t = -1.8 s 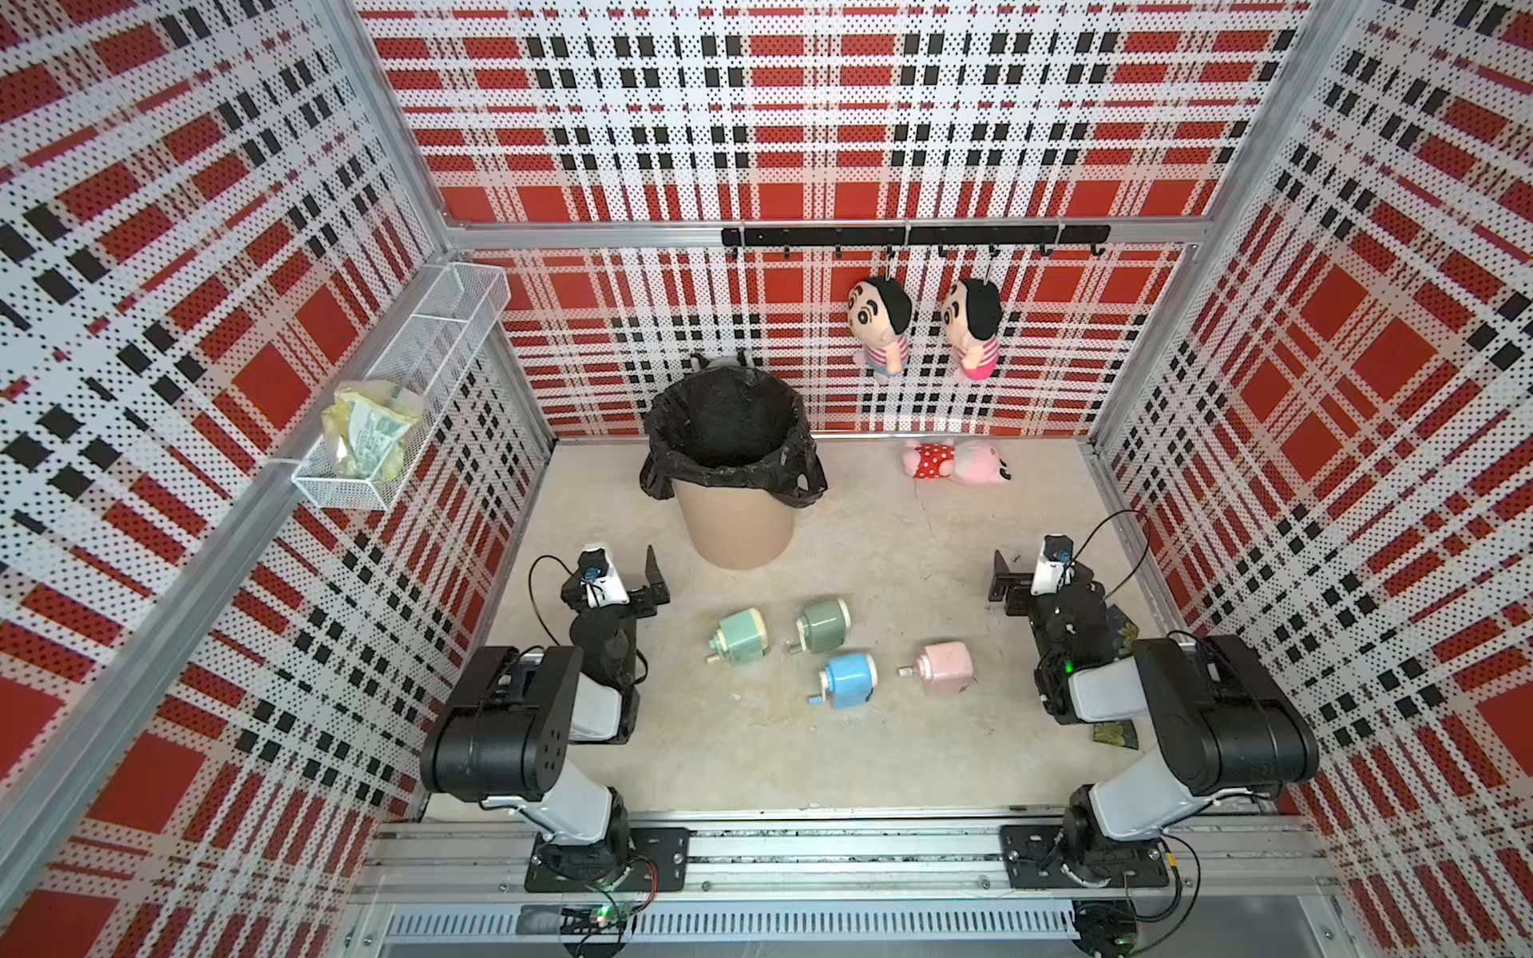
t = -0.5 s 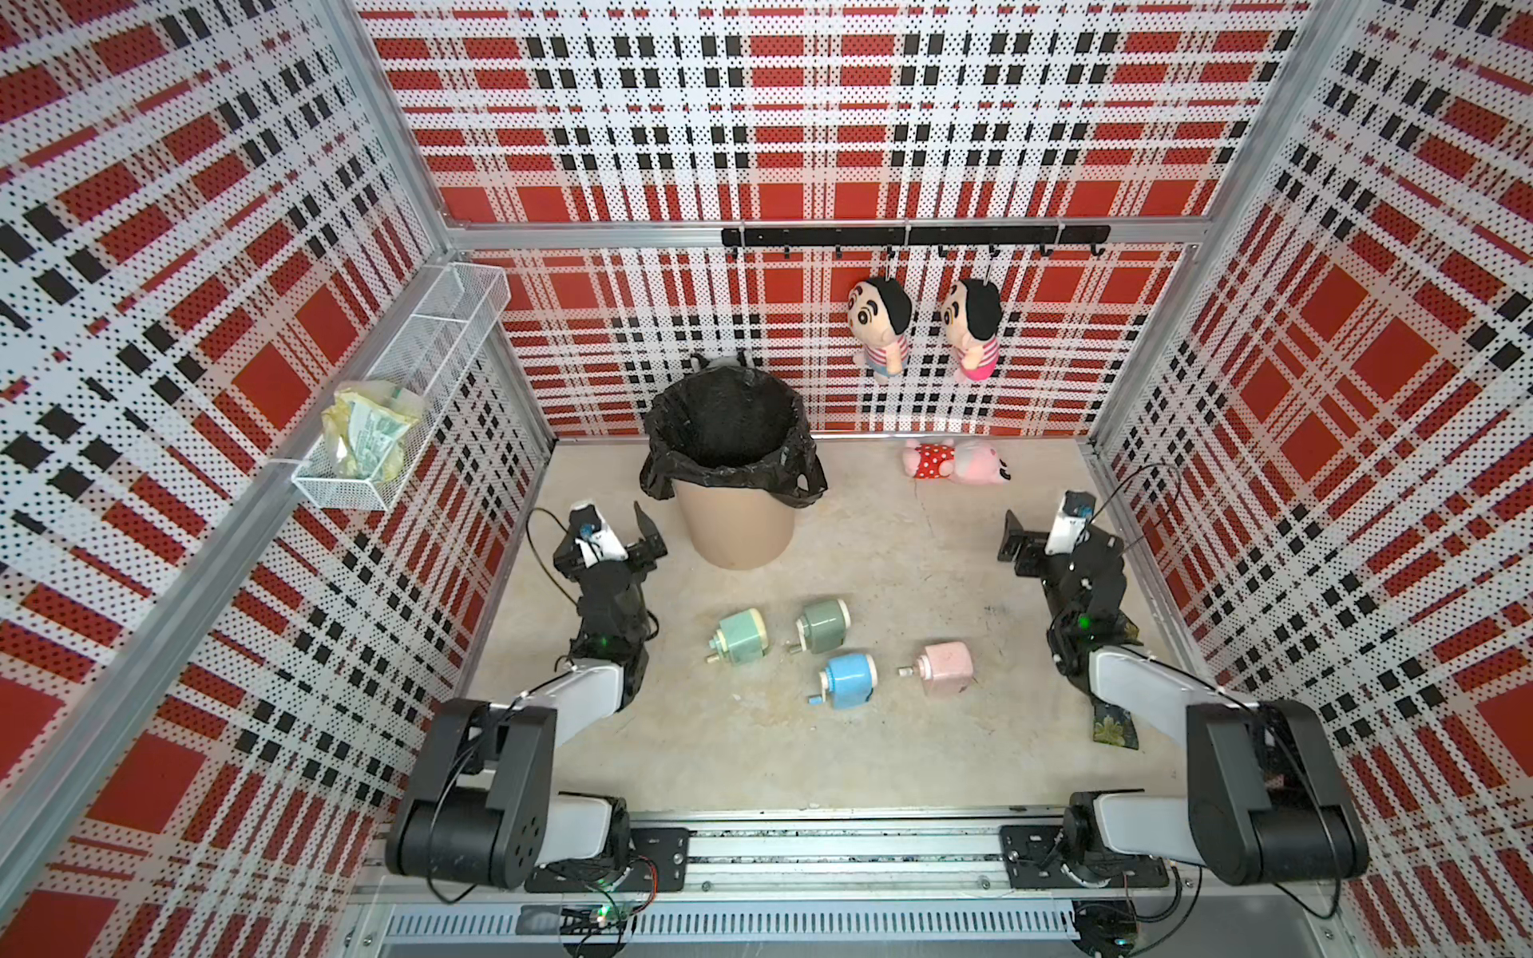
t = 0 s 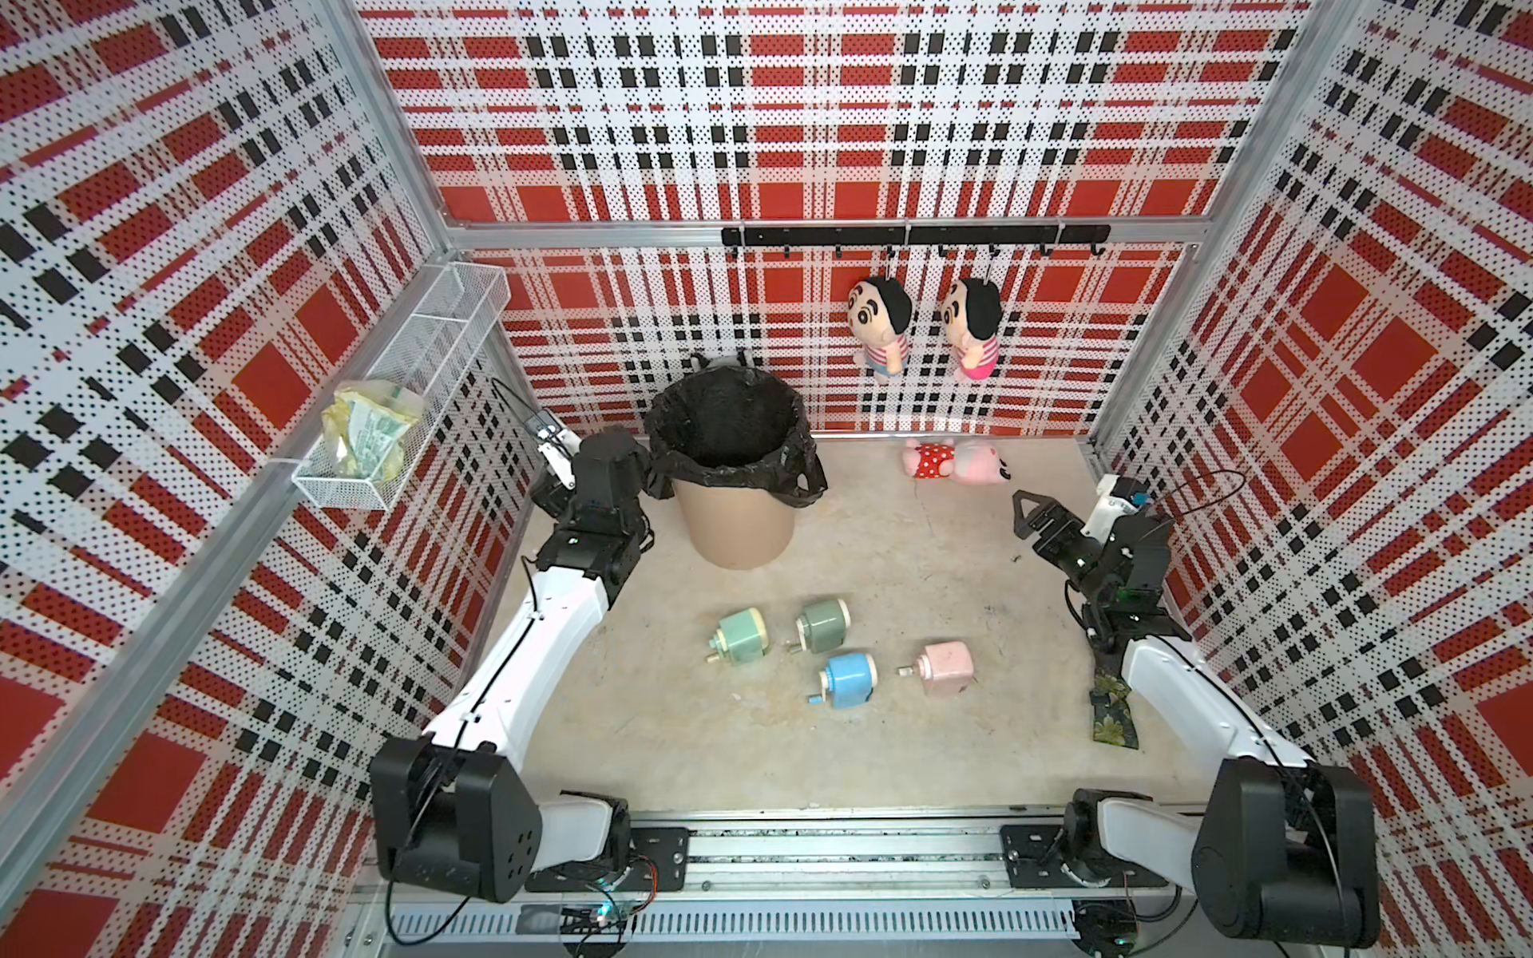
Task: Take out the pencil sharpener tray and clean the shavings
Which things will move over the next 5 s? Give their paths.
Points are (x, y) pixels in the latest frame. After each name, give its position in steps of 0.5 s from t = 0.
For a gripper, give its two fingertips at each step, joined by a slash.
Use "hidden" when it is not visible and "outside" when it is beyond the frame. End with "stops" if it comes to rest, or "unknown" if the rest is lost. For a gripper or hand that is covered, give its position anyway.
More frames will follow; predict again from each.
tan trash bin with black liner: (733, 465) (733, 465) (733, 465) (734, 468) (761, 478) (814, 485) (848, 483) (862, 481) stops
robot's left gripper: (550, 475)/(606, 433) (680, 379)/(751, 371) (763, 437)/(822, 449) (793, 443)/(822, 452) (814, 426)/(844, 438) (901, 456)/(929, 475) (927, 456)/(956, 474) (935, 460)/(971, 484) (922, 450)/(981, 484) (797, 476)/(864, 495) (693, 596)/(752, 587)
robot's right gripper: (1015, 494)/(1052, 521) (937, 540)/(980, 548) (933, 577)/(980, 579) (934, 582)/(980, 583) (934, 583)/(979, 584) (942, 588)/(988, 589) (952, 594)/(999, 593) (950, 596)/(998, 596) (956, 593)/(1007, 594) (957, 582)/(1008, 582) (919, 592)/(967, 585)

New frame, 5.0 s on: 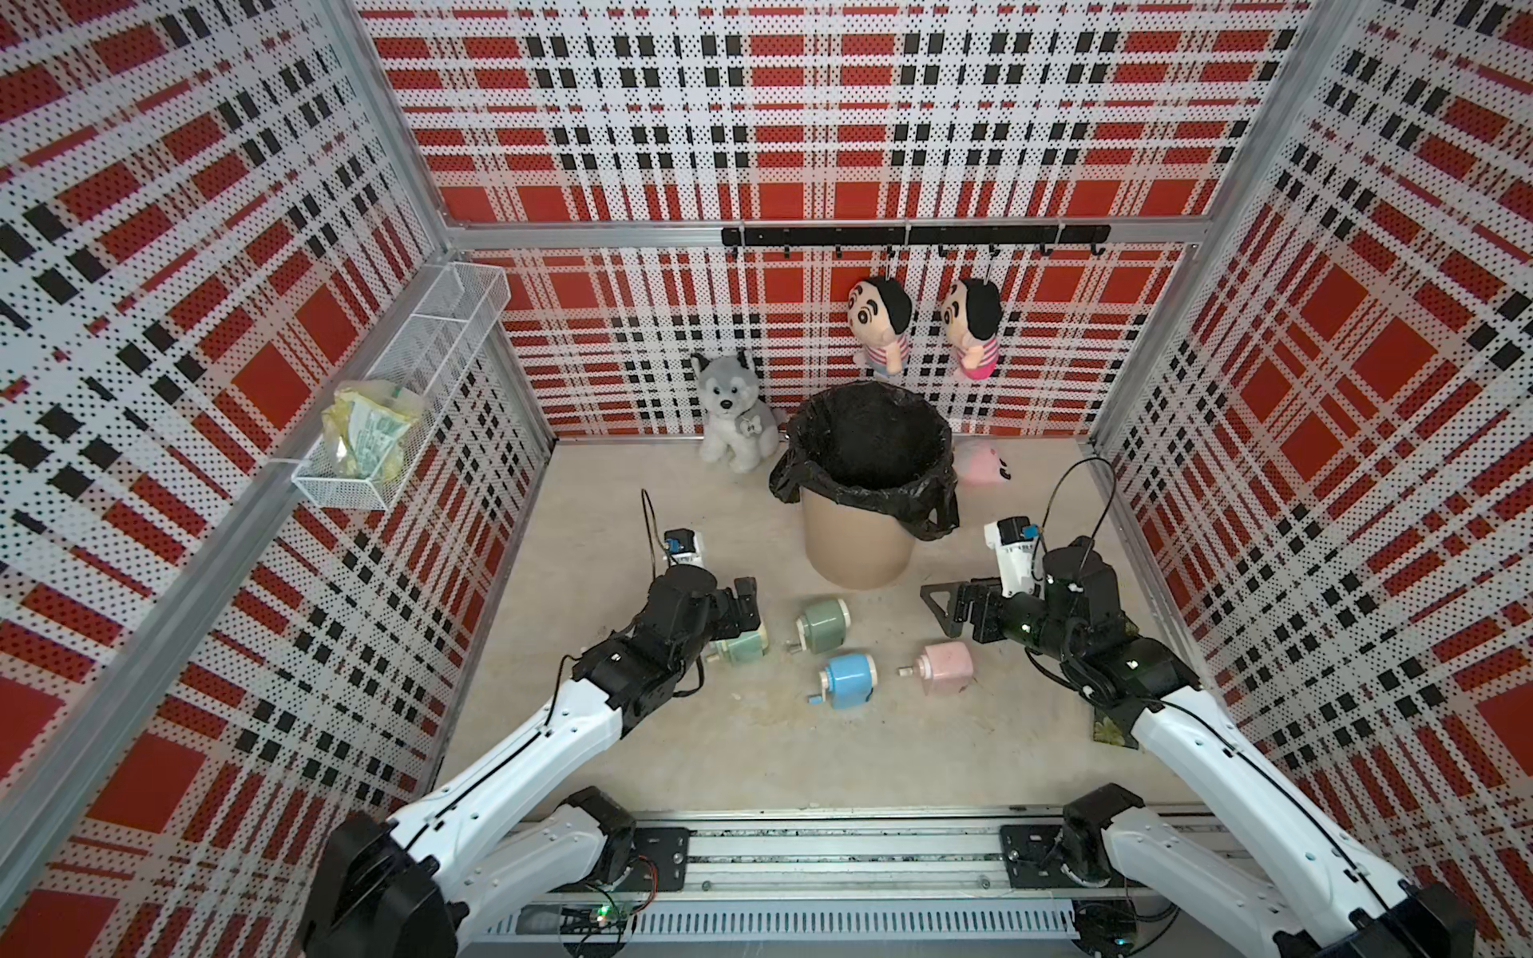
robot's left gripper: (693, 592)/(753, 583) (711, 601)/(764, 590) (729, 615)/(780, 609) (728, 646)/(784, 642) (716, 660)/(771, 656) (736, 635)/(792, 637) (725, 653)/(781, 656) (731, 644)/(782, 647) (721, 660)/(774, 661) (724, 659)/(775, 659) (736, 657)/(770, 658)

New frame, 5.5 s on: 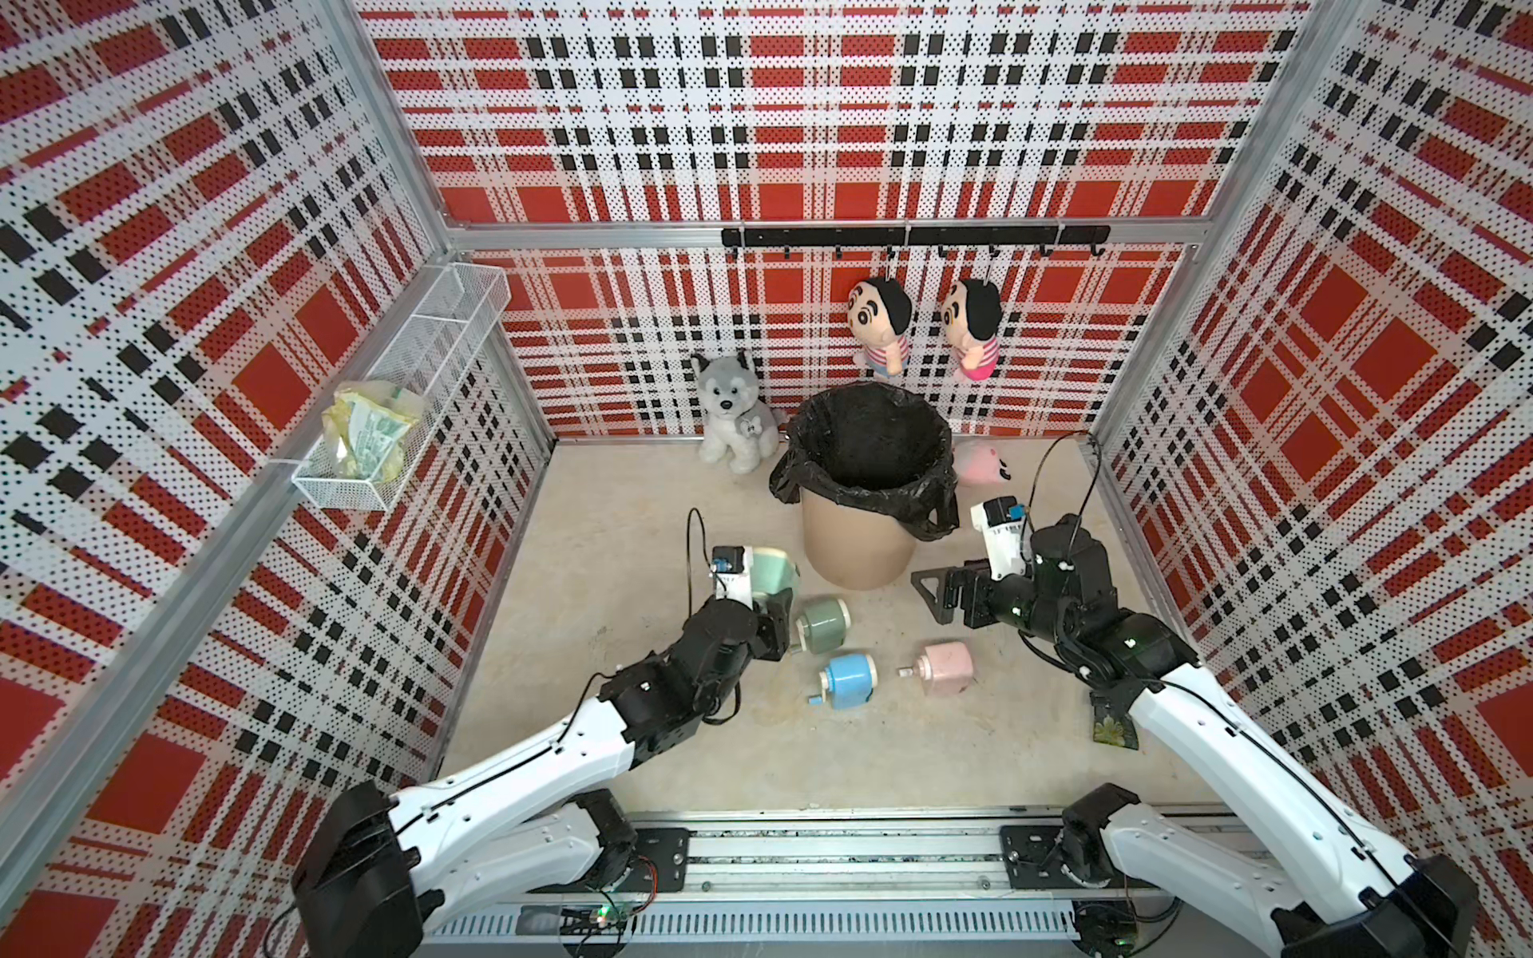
mint green pencil sharpener: (769, 577) (786, 515) (789, 506) (819, 522) (833, 532) (837, 535) (839, 537) (841, 539) (846, 537) (849, 532) (831, 505)
clear shavings tray: hidden hidden hidden hidden hidden hidden hidden hidden hidden (876, 524) (859, 495)
robot's left gripper: (752, 592)/(789, 595) (763, 527)/(802, 537) (780, 499)/(812, 516) (809, 520)/(832, 542) (819, 537)/(839, 561) (823, 536)/(842, 560) (823, 537)/(842, 560) (827, 538)/(846, 562) (830, 541)/(849, 565) (831, 531)/(851, 555) (814, 502)/(837, 524)
robot's right gripper: (913, 578)/(964, 568) (892, 543)/(932, 515) (862, 542)/(873, 503) (884, 567)/(872, 526) (883, 557)/(865, 522) (870, 558)/(856, 531) (867, 556)/(855, 534) (879, 553)/(865, 531) (895, 548)/(877, 529) (899, 538)/(880, 520) (886, 502)/(881, 482)

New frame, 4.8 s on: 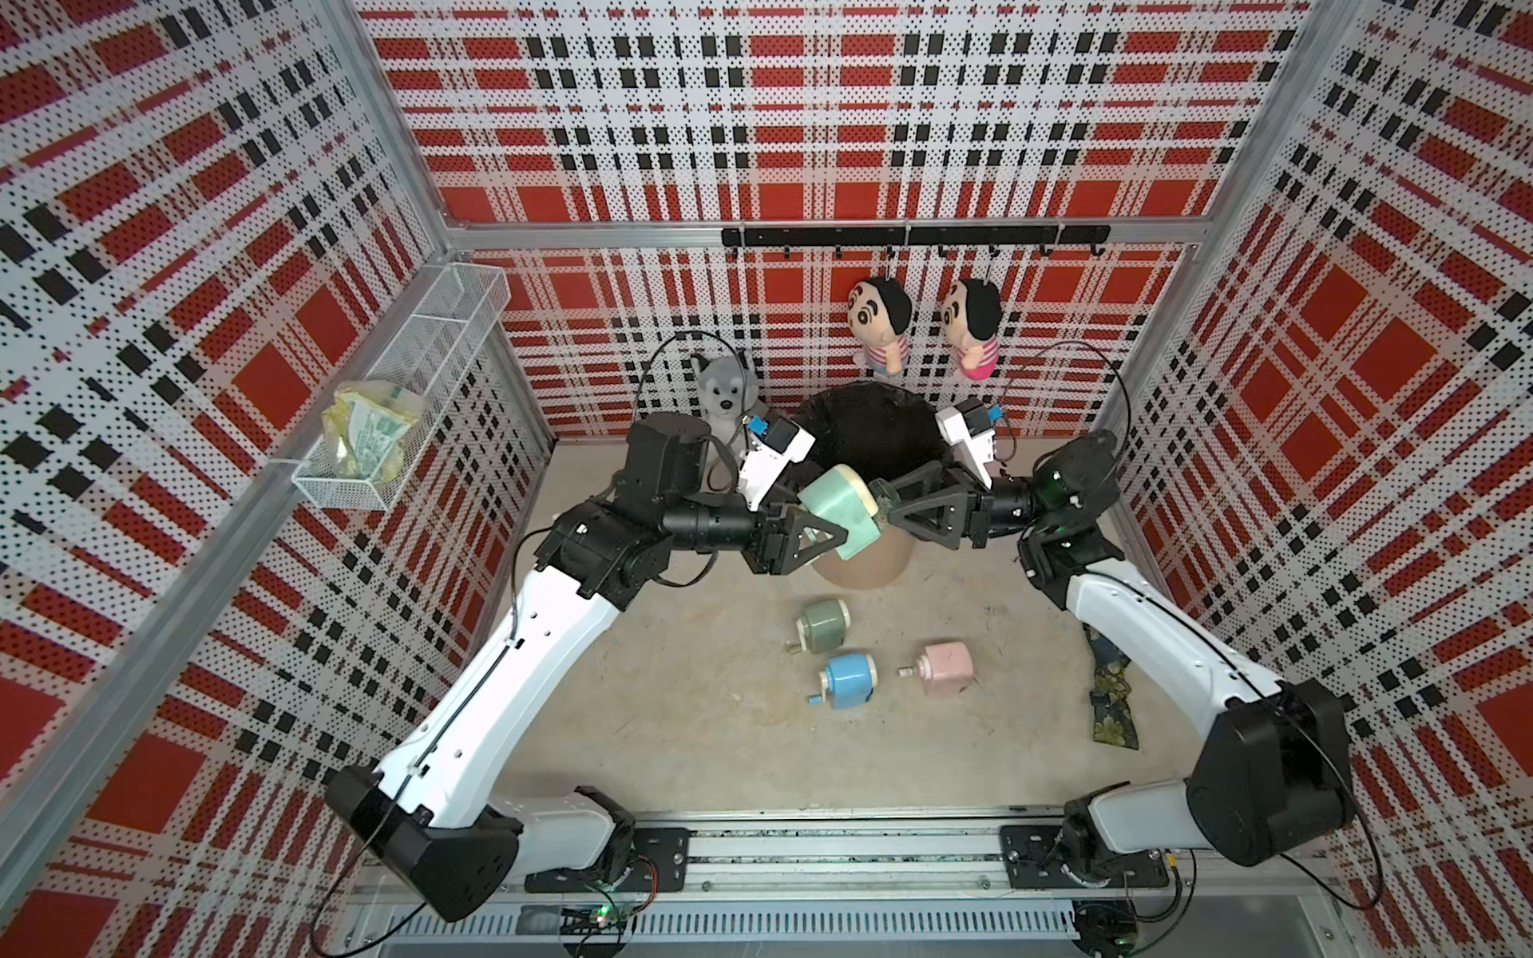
mint green pencil sharpener: (838, 513) (822, 496) (817, 481) (823, 495) (839, 513) (843, 517) (845, 519) (845, 517) (843, 515) stops
clear shavings tray: (867, 503) (850, 486) (848, 474) (857, 488) (872, 503) (877, 508) (879, 508) (883, 504) (893, 499) (901, 485) (911, 444)
robot's left gripper: (822, 514)/(843, 536) (802, 499)/(827, 518) (799, 484)/(825, 504) (811, 503)/(834, 525) (824, 516)/(846, 540) (827, 519)/(850, 543) (828, 519)/(850, 543) (829, 517)/(851, 542) (828, 516)/(850, 541) (827, 515)/(849, 540) (818, 509)/(842, 532)
robot's right gripper: (891, 512)/(880, 493) (881, 496)/(882, 483) (881, 494)/(884, 475) (906, 510)/(893, 480) (892, 525)/(875, 490) (878, 532)/(864, 501) (894, 528)/(880, 502) (896, 523)/(882, 502) (911, 506)/(899, 487) (919, 491)/(908, 476) (933, 446)/(923, 433)

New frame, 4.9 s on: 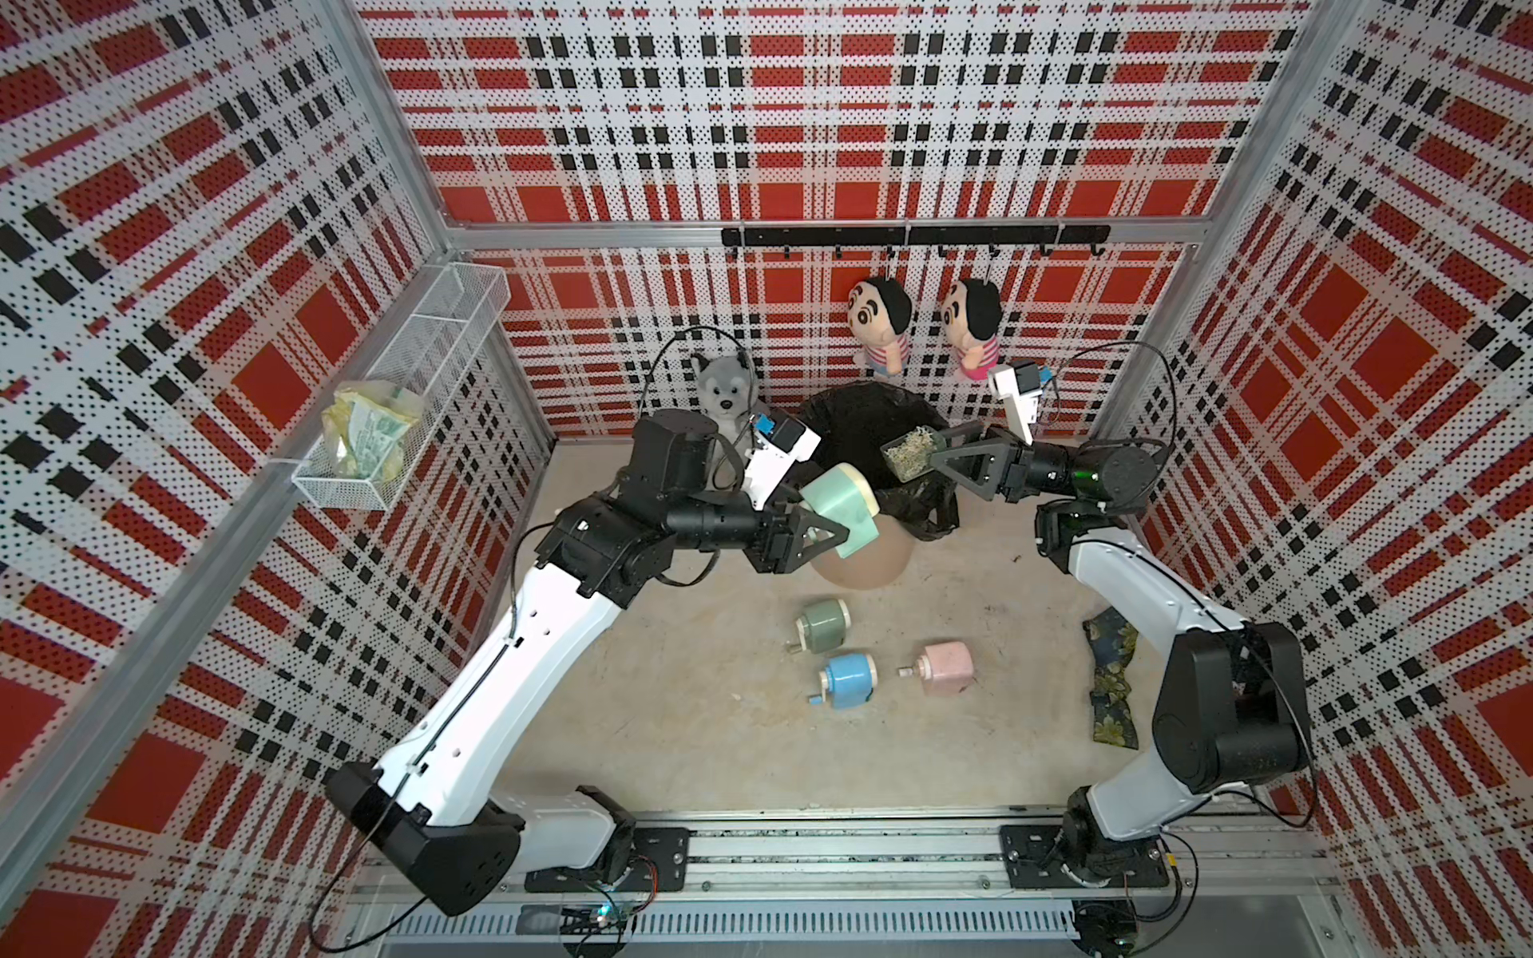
mint green pencil sharpener: (838, 510) (820, 508) (811, 510) stops
clear shavings tray: (913, 453) (907, 409) (904, 413) (911, 421) (907, 418) (907, 413) (910, 439) (910, 440) (907, 432) (892, 413) (891, 400)
robot's left gripper: (822, 511)/(845, 535) (802, 507)/(828, 528) (794, 513)/(821, 532) (793, 516)/(820, 536) stops
robot's right gripper: (933, 457)/(921, 442) (921, 395)/(924, 386) (899, 416)/(917, 415) (898, 416)/(926, 411) (897, 422)/(927, 420) (903, 400)/(926, 415) (912, 420)/(928, 447) (915, 413)/(931, 442) (910, 419)/(925, 450) (889, 404)/(897, 440) (896, 384)/(903, 417)

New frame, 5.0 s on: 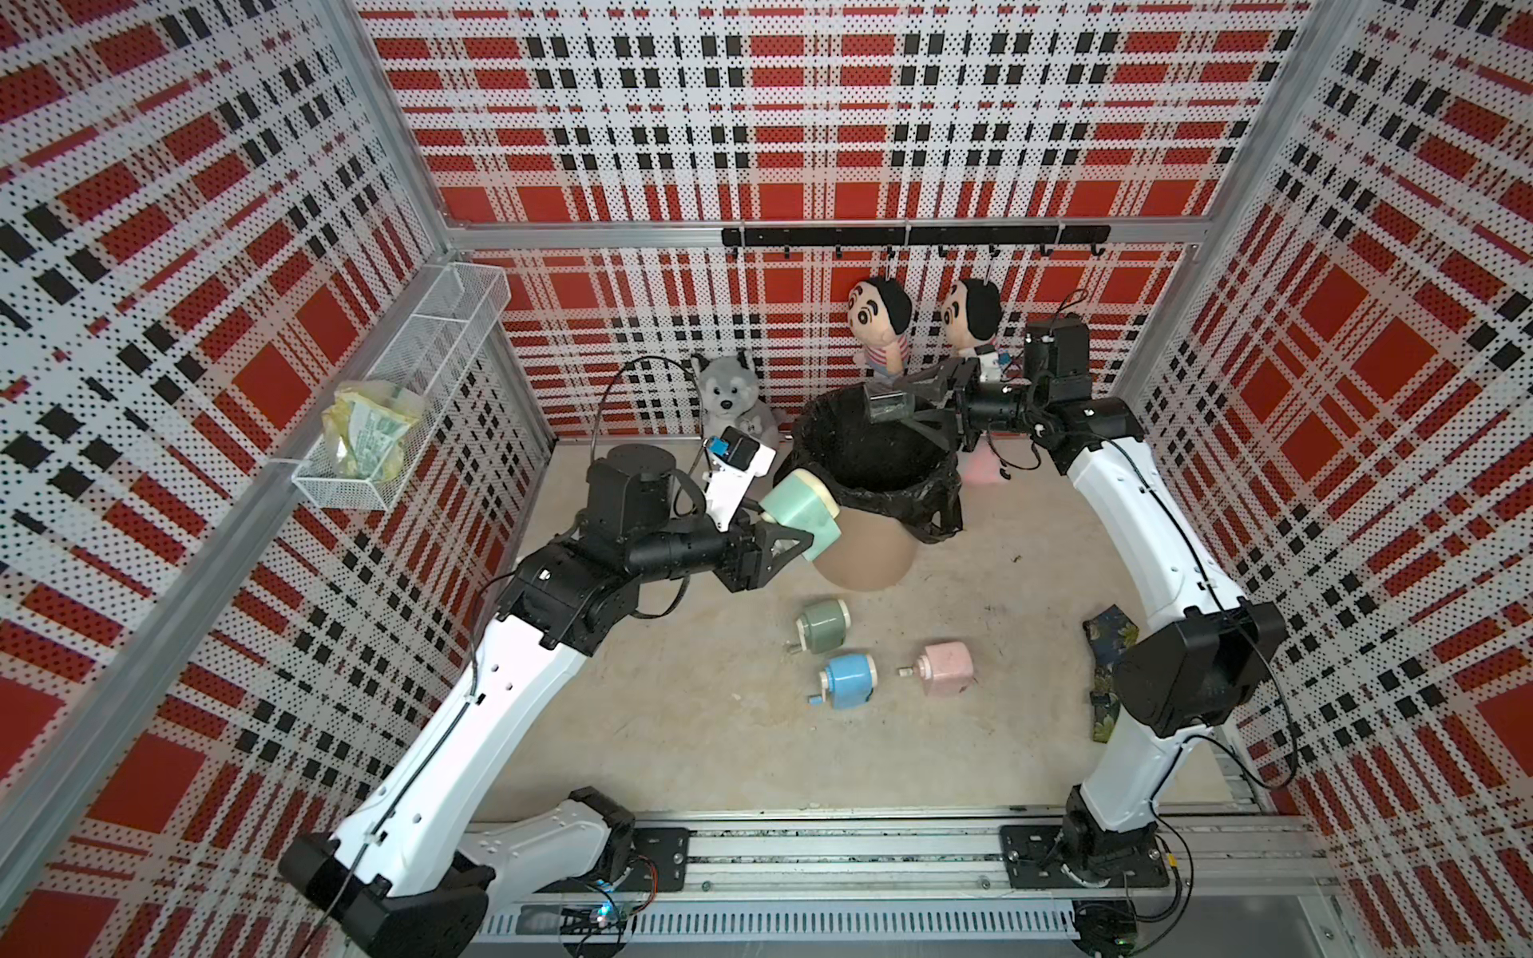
mint green pencil sharpener: (800, 515) (783, 503) (773, 497) (770, 496) (768, 496) (764, 496) (757, 503) (753, 517) (758, 522) stops
clear shavings tray: (891, 400) (908, 400) (908, 399) (900, 390) (909, 393) (960, 393) (1006, 450) hidden hidden hidden hidden
robot's left gripper: (784, 518)/(811, 541) (762, 504)/(795, 522) (757, 501)/(790, 517) (755, 500)/(788, 516) (753, 501)/(786, 516) (750, 500)/(783, 515) (741, 509)/(775, 522) (739, 527)/(773, 538) (741, 527)/(775, 539) (752, 535)/(785, 549) (753, 537)/(786, 551)
robot's right gripper: (896, 384)/(903, 417) (912, 395)/(926, 419) (913, 404)/(915, 435) (919, 334)/(915, 370) (905, 383)/(908, 418) (927, 360)/(935, 390) (1013, 424)/(1035, 447) (1006, 547)/(1035, 567) (987, 568)/(1018, 586) (986, 584)/(1016, 602) (980, 585)/(1022, 609)

